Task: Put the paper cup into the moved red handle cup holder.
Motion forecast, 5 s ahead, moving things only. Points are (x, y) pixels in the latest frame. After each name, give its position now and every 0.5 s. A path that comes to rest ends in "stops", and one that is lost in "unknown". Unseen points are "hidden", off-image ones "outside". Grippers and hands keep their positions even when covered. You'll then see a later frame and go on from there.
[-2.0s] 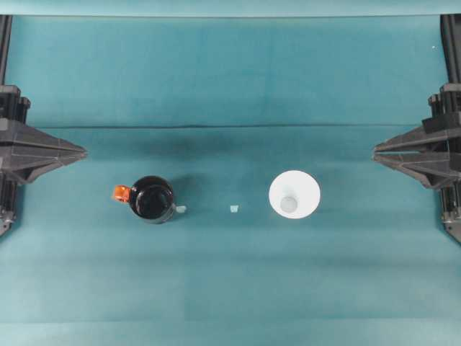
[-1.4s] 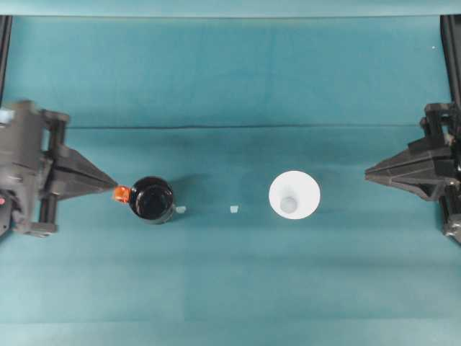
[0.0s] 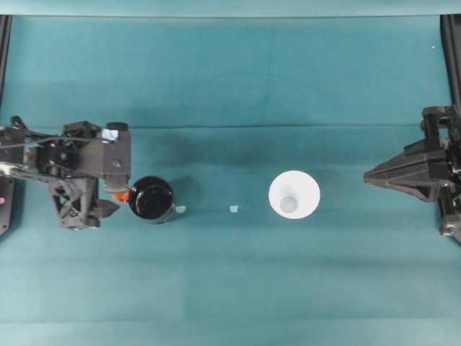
black cup holder with red handle: (150, 199) (150, 199) (153, 195) (197, 186) (226, 194) (237, 200) (230, 196) (228, 188) stops
robot's left gripper: (117, 188) (128, 195) (130, 195) (170, 186) (214, 198) (211, 196) (204, 197) (205, 192) (206, 201) (150, 188) (122, 183)
robot's right gripper: (383, 173) (383, 173) (383, 172) (382, 172) (382, 168) (382, 168) (382, 169) (382, 169) (383, 172) (384, 170) (337, 175)

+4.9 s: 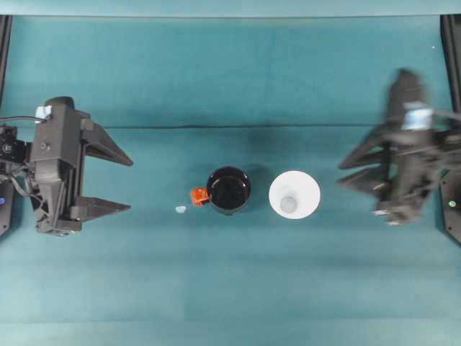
black cup holder with red handle: (227, 190) (227, 190) (227, 190) (227, 190) (227, 190) (227, 190) (227, 190) (228, 191) (230, 195) (234, 195) (235, 195)
white paper cup: (294, 195) (294, 195) (291, 196) (289, 196) (283, 193) (255, 179) (226, 172) (231, 186) (228, 189) (237, 193) (238, 187)
robot's left gripper: (122, 183) (121, 184) (118, 186) (118, 187) (119, 187) (119, 187) (120, 188) (120, 188) (127, 190) (134, 189) (132, 189)
robot's right gripper: (350, 172) (314, 167) (298, 176) (296, 176) (294, 180) (269, 157) (231, 151) (239, 170) (235, 170) (234, 176) (231, 165)

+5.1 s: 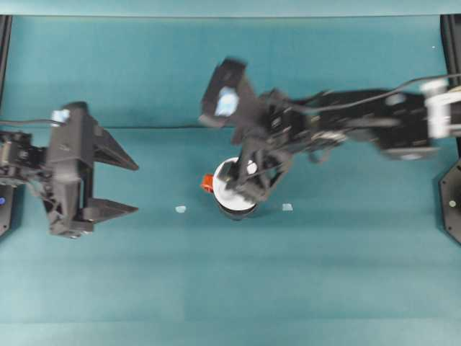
robot's left gripper: (129, 187) (120, 184) (120, 184) (121, 185) (121, 185) (122, 187) (127, 189) (128, 188) stops
robot's right gripper: (232, 155) (264, 148) (292, 148) (314, 153) (316, 160) (316, 160) (317, 165) (319, 165) stops

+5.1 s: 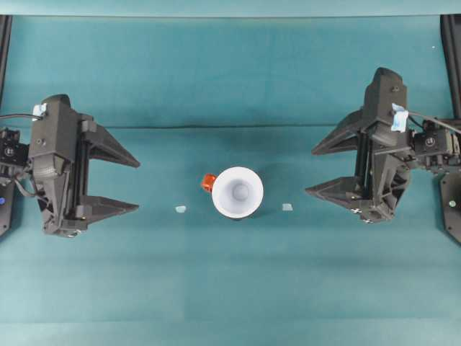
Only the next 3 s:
robot's right gripper: (322, 168) (327, 172) (347, 170) (364, 169) (357, 165) stops

